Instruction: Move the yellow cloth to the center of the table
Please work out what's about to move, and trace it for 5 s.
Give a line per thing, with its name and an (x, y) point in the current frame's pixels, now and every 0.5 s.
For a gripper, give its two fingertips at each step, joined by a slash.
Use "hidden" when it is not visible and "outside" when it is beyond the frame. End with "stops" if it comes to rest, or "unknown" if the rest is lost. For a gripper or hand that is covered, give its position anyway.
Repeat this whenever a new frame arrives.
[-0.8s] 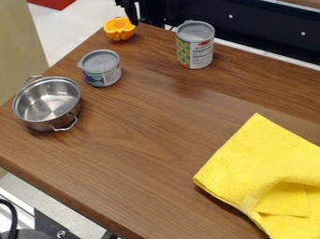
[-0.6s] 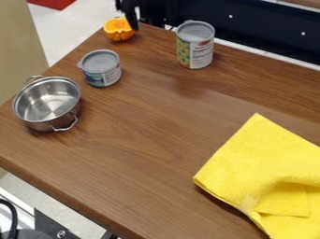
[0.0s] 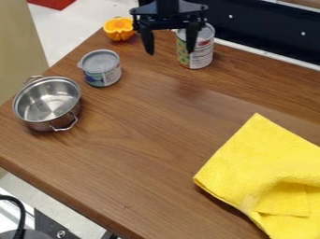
yellow cloth: (275, 178) (275, 178) (275, 178) (275, 178) (275, 178) (267, 172) (247, 159) (227, 146) (207, 132) (186, 130) (167, 130)
black robot gripper: (151, 54)/(190, 53) (183, 73)/(204, 73) (228, 116)/(242, 117) (264, 157)/(275, 159) (254, 167)/(263, 168) (237, 155)/(245, 156) (217, 142)/(225, 143) (198, 129)/(205, 130) (178, 116)/(185, 117) (159, 114)/(165, 115) (144, 113)/(150, 114)

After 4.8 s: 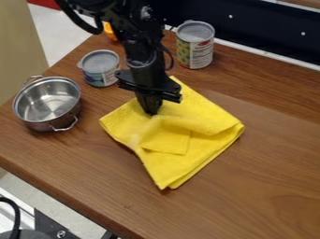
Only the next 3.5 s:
yellow cloth: (173, 128) (159, 133) (154, 134) (158, 132) stops
black robot gripper: (148, 113)/(154, 114) (138, 113)/(144, 115) (137, 107)/(143, 108) (146, 91)/(153, 92) (149, 79)/(156, 79) (162, 77)/(169, 77) (198, 88)/(206, 89) (247, 103)/(257, 104)

